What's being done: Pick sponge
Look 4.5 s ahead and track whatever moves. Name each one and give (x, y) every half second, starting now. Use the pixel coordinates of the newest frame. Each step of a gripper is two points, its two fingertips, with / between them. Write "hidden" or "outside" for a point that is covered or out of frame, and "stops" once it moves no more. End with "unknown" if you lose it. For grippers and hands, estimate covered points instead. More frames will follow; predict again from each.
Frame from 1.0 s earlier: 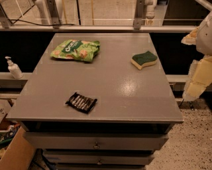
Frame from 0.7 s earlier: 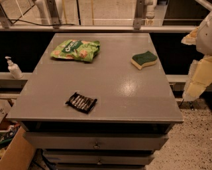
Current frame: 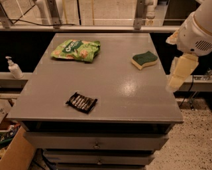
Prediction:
green and yellow sponge: (144, 60) (144, 60) (144, 60) (144, 60) (144, 60) (145, 59) (144, 57) (144, 54) (145, 49) (142, 45)
robot gripper with yellow fingers: (170, 90)/(167, 41) (154, 81)/(156, 40) (147, 73)/(153, 38) (145, 71)/(153, 39) (142, 70)/(152, 42) (141, 68)/(149, 48) (141, 63)/(146, 51) (142, 58)/(145, 50) (142, 49)/(145, 44) (140, 45)/(143, 40)

